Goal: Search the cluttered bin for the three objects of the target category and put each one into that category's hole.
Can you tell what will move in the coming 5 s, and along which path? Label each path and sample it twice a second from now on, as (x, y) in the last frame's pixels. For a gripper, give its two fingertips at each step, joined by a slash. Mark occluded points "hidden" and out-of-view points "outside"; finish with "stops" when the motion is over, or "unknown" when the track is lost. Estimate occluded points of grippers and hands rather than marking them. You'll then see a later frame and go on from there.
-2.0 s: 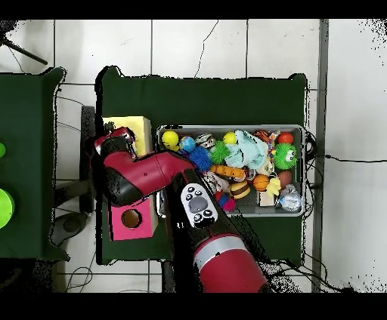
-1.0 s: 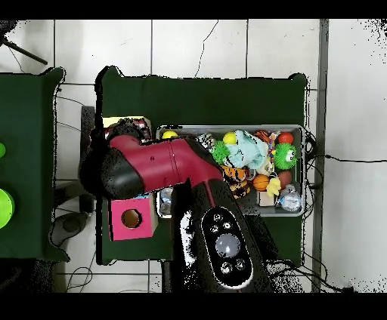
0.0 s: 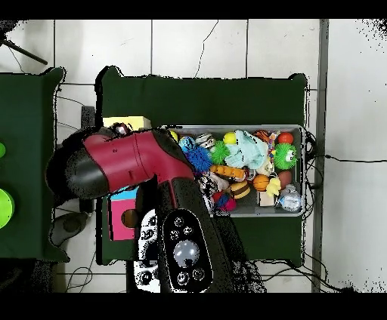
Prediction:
gripper: (115, 127)/(115, 127) (121, 133)/(121, 133) (133, 135)/(133, 135) (143, 132)/(143, 132) (138, 139)/(138, 139) (132, 139)/(132, 139) (133, 135)/(133, 135) (130, 129)/(130, 129) stops

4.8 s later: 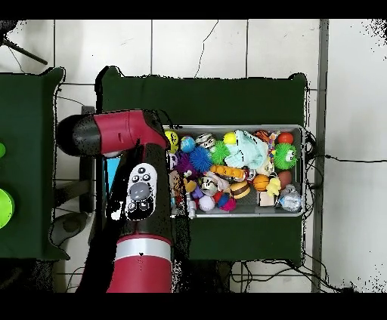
polka-dot cloth: hidden (125, 140) (124, 139) (124, 139) (124, 140) (125, 145) (126, 150) stops
gripper: (130, 129)/(130, 129) (130, 128)/(130, 128) (129, 128)/(129, 128) (127, 129)/(127, 129) (127, 128)/(127, 128) (125, 131)/(125, 131) (124, 142)/(124, 142) (128, 145)/(128, 145) (129, 139)/(129, 139) (128, 139)/(128, 139) (126, 140)/(126, 140)

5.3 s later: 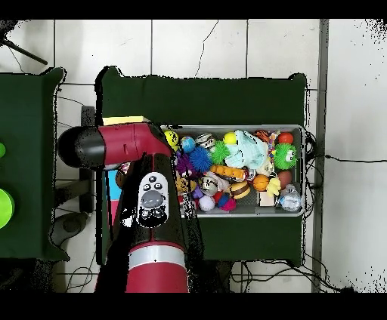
gripper: (124, 142)/(124, 142) (124, 140)/(124, 140) (125, 134)/(125, 134) (125, 131)/(125, 131) (126, 131)/(126, 131) (129, 142)/(129, 142) (128, 139)/(128, 139) (130, 133)/(130, 133) (141, 139)/(141, 139) (157, 151)/(157, 151) (157, 156)/(157, 156)

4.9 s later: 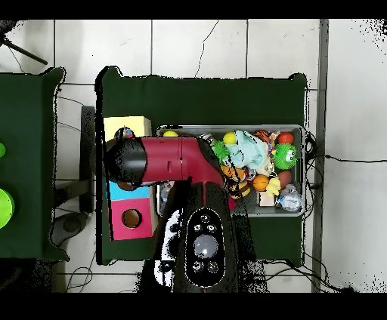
gripper: (158, 155)/(158, 155) (150, 171)/(150, 171) (146, 181)/(146, 181) (136, 186)/(136, 186) (132, 180)/(132, 180) (126, 179)/(126, 179) (126, 175)/(126, 175) (125, 174)/(125, 174) (121, 173)/(121, 173) (113, 158)/(113, 158) (110, 142)/(110, 142)

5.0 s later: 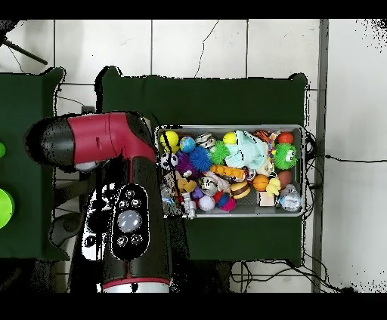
gripper: (110, 141)/(110, 141) (127, 127)/(127, 127) (155, 117)/(155, 117) (165, 106)/(165, 106) (156, 105)/(156, 105) (148, 105)/(148, 105) (143, 99)/(143, 99) (138, 99)/(145, 98) (136, 98)/(152, 97) (141, 98)/(157, 97) (151, 102)/(166, 100)

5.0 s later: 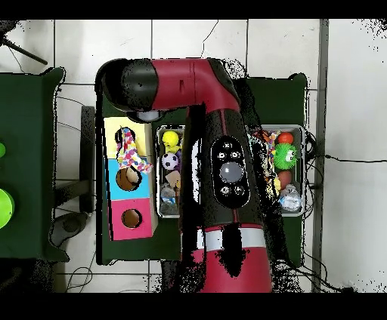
gripper: (151, 102)/(166, 100) (144, 101)/(159, 100) (143, 110)/(157, 109) (139, 112)/(153, 110) (134, 118)/(149, 117) (135, 130)/(149, 129) (137, 131)/(151, 129) (137, 131)/(150, 130) (132, 139)/(145, 137) (127, 143)/(140, 141) (126, 143)/(139, 141)

